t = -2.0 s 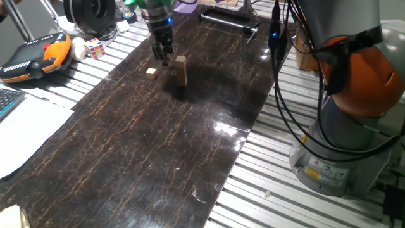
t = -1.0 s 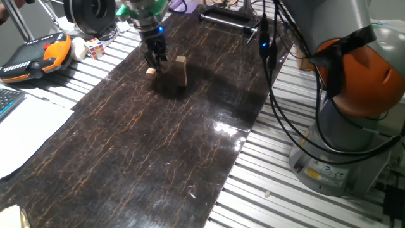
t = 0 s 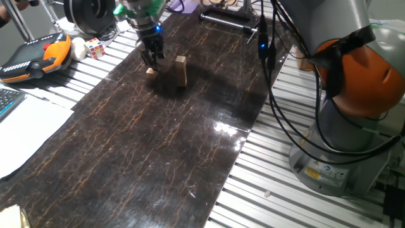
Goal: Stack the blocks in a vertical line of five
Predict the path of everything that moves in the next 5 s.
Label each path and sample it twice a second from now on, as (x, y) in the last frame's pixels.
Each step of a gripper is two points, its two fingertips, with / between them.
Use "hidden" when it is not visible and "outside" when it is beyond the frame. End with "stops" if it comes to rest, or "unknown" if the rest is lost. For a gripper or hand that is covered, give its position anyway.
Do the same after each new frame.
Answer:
small wooden cube: (152, 73) (152, 73) (152, 73) (152, 73) (152, 73) (153, 67) (155, 58) (159, 52) (165, 52) (171, 51) (175, 51)
gripper: (156, 69)/(161, 58) (150, 71)/(156, 59) (149, 75)/(154, 64) (150, 76)/(154, 67) (152, 75)/(154, 70) (151, 68)/(154, 63) (156, 60)/(159, 55) (159, 51)/(162, 46) (166, 50)/(169, 45) (173, 53)/(175, 48) (176, 54)/(179, 48)

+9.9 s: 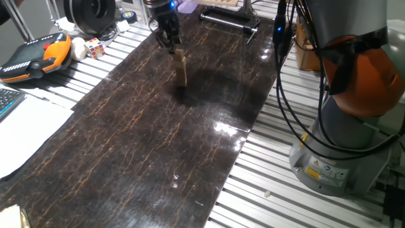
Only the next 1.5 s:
gripper: (173, 52)/(177, 44) (165, 53)/(167, 50) (163, 54)/(163, 54) (161, 57)/(161, 57)

